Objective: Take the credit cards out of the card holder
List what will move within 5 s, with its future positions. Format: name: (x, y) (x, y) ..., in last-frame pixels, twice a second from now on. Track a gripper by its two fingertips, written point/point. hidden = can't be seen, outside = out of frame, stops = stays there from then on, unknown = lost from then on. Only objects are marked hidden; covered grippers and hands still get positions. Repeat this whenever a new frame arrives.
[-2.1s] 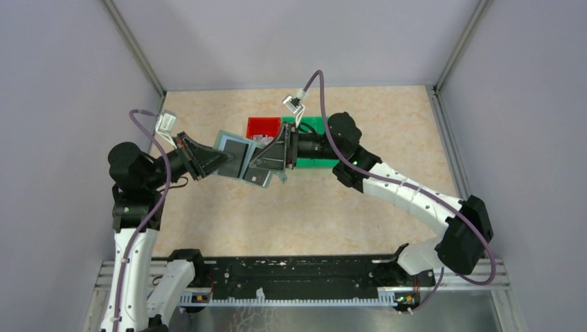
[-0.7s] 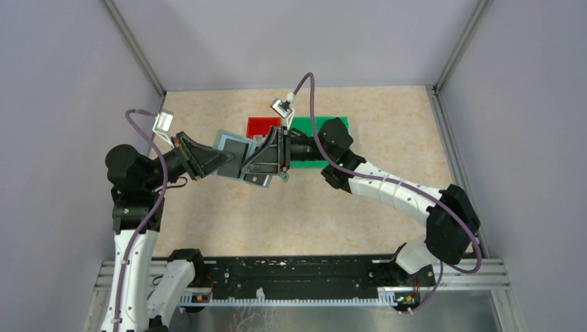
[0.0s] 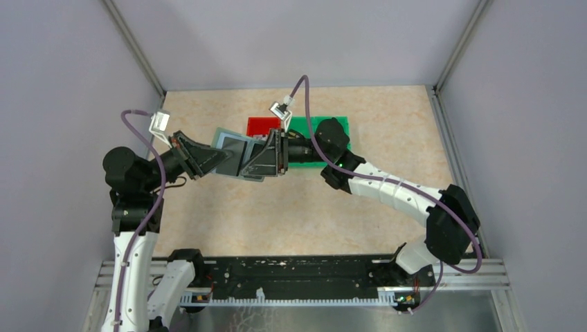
robot's right gripper: (240, 172)/(240, 169) (239, 167)/(238, 165) (240, 169)/(239, 165) (244, 173)/(243, 169) (242, 172)/(240, 169) (238, 164)/(238, 162) (236, 163)/(236, 162) (235, 161)/(234, 161) (234, 160)/(234, 160) (237, 164)/(237, 163) (237, 164)/(236, 163)

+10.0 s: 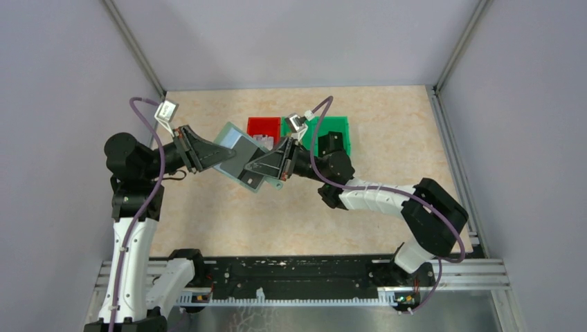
dark grey credit card: (238, 156) (239, 157) (240, 157) (240, 157) (239, 156) (272, 147) (309, 137) (317, 140) (325, 143) (331, 145) (331, 145)
robot's right gripper: (245, 165)/(244, 164) (246, 165)/(246, 165) (247, 166)/(247, 166) (249, 166)/(248, 166) (246, 161)/(245, 161) (267, 171)/(267, 171) (317, 130)/(317, 130) (333, 137)/(333, 137) (330, 145)/(331, 145) (323, 132)/(341, 132) (267, 134)/(272, 112)

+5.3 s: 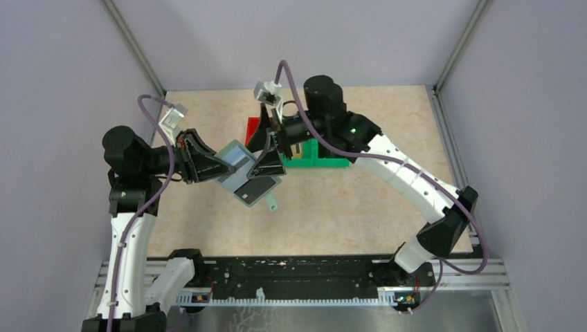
pale green card holder: (247, 172) (243, 176) (246, 154) (251, 135) (247, 140) (244, 149) (240, 166) (233, 163) (227, 152) (227, 152) (232, 156)
black credit card with chip: (255, 189) (254, 191) (250, 172) (244, 158) (240, 161) (237, 165) hidden hidden hidden hidden hidden
robot's left gripper: (236, 166)/(235, 167) (236, 167)/(233, 182) (234, 155)/(236, 173) (233, 153)/(232, 168) (232, 159)/(232, 160) (233, 162)/(233, 162) (225, 164)/(225, 164) (216, 148)/(216, 148) (215, 141)/(215, 141) (216, 144)/(216, 144) (217, 146)/(217, 146)
robot's right gripper: (246, 176)/(243, 154) (236, 176)/(236, 174) (251, 145)/(251, 143) (252, 130)/(252, 129) (245, 138)/(245, 137) (261, 134)/(268, 115) (251, 172)/(257, 140) (233, 188)/(250, 154) (217, 181)/(235, 150) (215, 156)/(241, 138) (222, 154)/(245, 140)

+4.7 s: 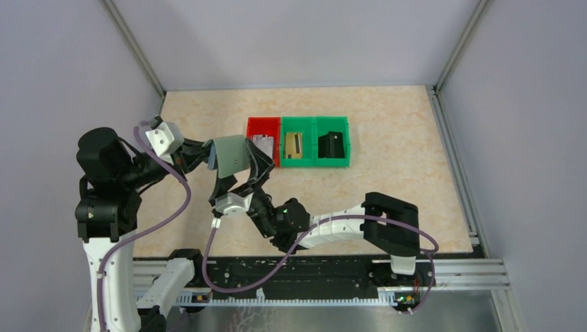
pale green card holder: (230, 155) (234, 157) (235, 158) (233, 154) (231, 152) (234, 159) (236, 164) (243, 169) stops
black credit card with chip: hidden hidden hidden hidden (223, 157) (220, 164) (221, 170) (227, 172) (229, 172) stops
robot's left gripper: (216, 145)/(216, 145) (217, 148)/(217, 148) (217, 150)/(217, 150) (218, 154)/(218, 154) (209, 142)/(228, 171) (216, 144)/(230, 169) (226, 161)/(229, 177) (229, 168)/(230, 185) (227, 157)/(229, 167) (229, 167)/(229, 176) (230, 173)/(230, 175)
robot's right gripper: (219, 154)/(245, 138) (234, 148)/(259, 136) (231, 150)/(255, 135) (231, 149)/(234, 146) (240, 149)/(243, 146) (241, 160)/(244, 157) (241, 167)/(243, 163) (250, 168)/(251, 166) (249, 171)/(250, 168) (250, 177)/(250, 174) (247, 180)/(247, 177)

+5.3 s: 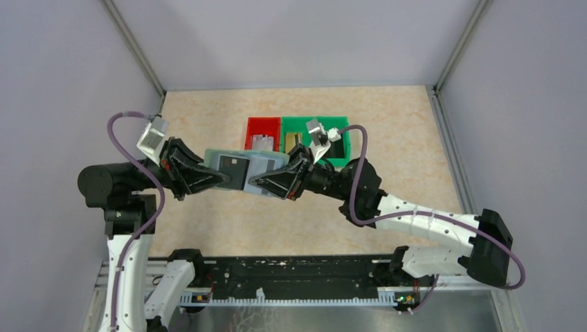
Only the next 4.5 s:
pale green card holder: (246, 172) (241, 150) (243, 151) (244, 156) (244, 158) (243, 159) (242, 159) (241, 158) (241, 157) (241, 154)
black credit card with chip: (232, 172) (232, 152) (235, 153) (236, 158) (236, 159) (236, 161) (238, 161) (241, 162) (247, 163) (259, 160)
robot's left gripper: (230, 173)/(230, 173) (231, 154)/(231, 154) (236, 158)/(236, 158) (236, 162)/(236, 162) (235, 164)/(235, 164) (235, 165)/(235, 165) (234, 165)/(234, 167) (233, 164)/(233, 164) (233, 164)/(233, 164) (233, 159)/(233, 160)
robot's right gripper: (249, 177)/(249, 173) (294, 139)/(297, 127) (257, 155)/(256, 147) (256, 167)/(253, 162) (247, 174)/(246, 170) (242, 169)/(242, 168) (242, 167)/(242, 167) (247, 170)/(247, 169) (250, 172)/(247, 169) (261, 164)/(261, 164)

